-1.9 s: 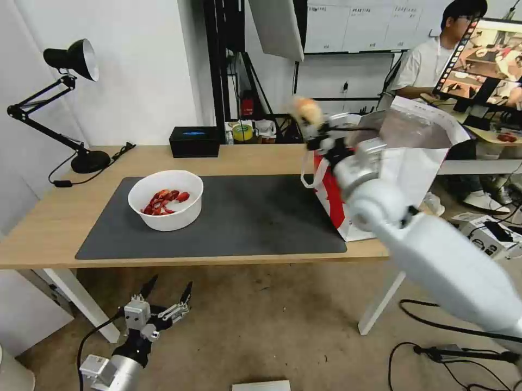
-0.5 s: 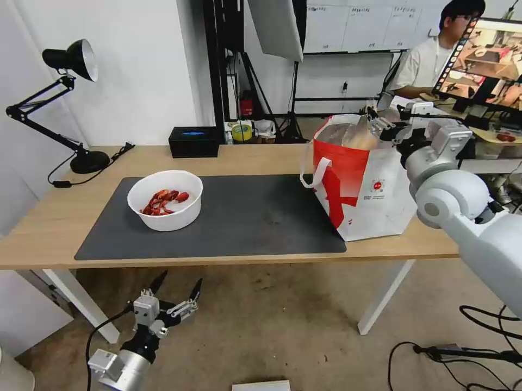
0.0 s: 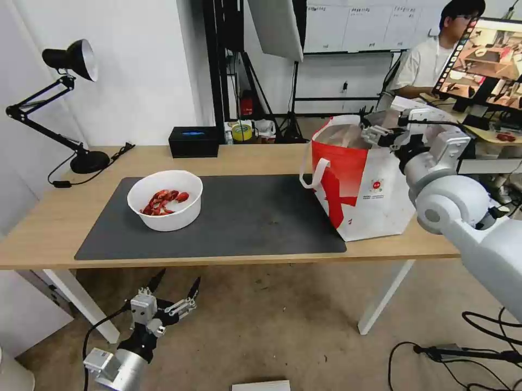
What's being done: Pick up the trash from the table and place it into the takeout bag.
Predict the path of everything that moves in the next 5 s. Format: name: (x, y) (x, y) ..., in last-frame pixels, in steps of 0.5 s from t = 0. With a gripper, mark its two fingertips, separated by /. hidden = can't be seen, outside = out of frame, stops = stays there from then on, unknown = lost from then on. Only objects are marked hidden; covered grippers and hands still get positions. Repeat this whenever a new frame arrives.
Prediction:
robot's left gripper: (164, 271)/(200, 279) (147, 276)/(185, 281) (144, 278)/(182, 282) (143, 279)/(181, 284) (144, 280)/(182, 285) (136, 265)/(173, 269) (113, 211)/(151, 217) (116, 189)/(149, 191) (114, 206)/(145, 203) (115, 205)/(145, 199) (120, 204)/(149, 196)
robot's right gripper: (404, 113)/(364, 116) (358, 152)/(320, 160) (355, 217)/(317, 225) (353, 266)/(316, 273) stops

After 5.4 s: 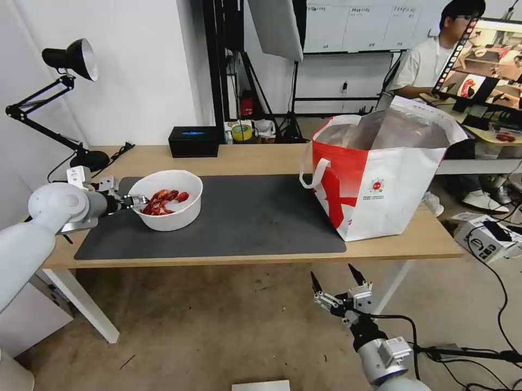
white bowl with crayfish shells: (166, 200) (168, 200) (170, 202) (195, 172) (226, 132) (269, 106) (317, 98) (347, 99) (353, 111) (359, 123) (358, 136)
robot's left gripper: (126, 206)/(148, 200) (139, 205)/(146, 204) (144, 204)/(144, 204) (164, 170)/(165, 170) (194, 135)/(194, 135) (234, 96)/(235, 96) (277, 93)/(277, 93) (315, 94)/(315, 94) (317, 100)/(317, 100) (320, 112)/(320, 112) (328, 127)/(328, 127)

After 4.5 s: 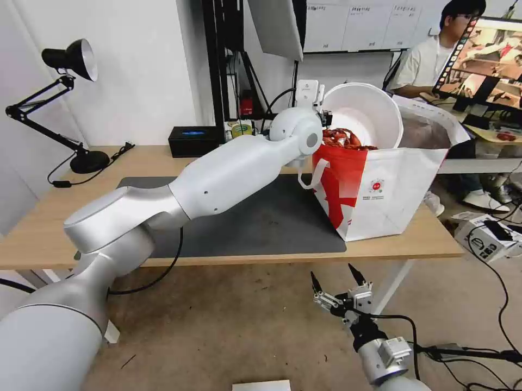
white bowl with crayfish shells: (359, 123) (358, 136) (355, 151) (346, 166) hidden hidden hidden hidden hidden hidden hidden
robot's left gripper: (320, 112)/(320, 112) (328, 127)/(328, 127) (321, 137)/(321, 137) (321, 140)/(337, 143) (306, 126)/(342, 130) (265, 127)/(301, 128) (212, 144)/(244, 142) (151, 167)/(185, 167) (103, 212)/(141, 208) (96, 255)/(135, 250) (100, 272)/(137, 267)

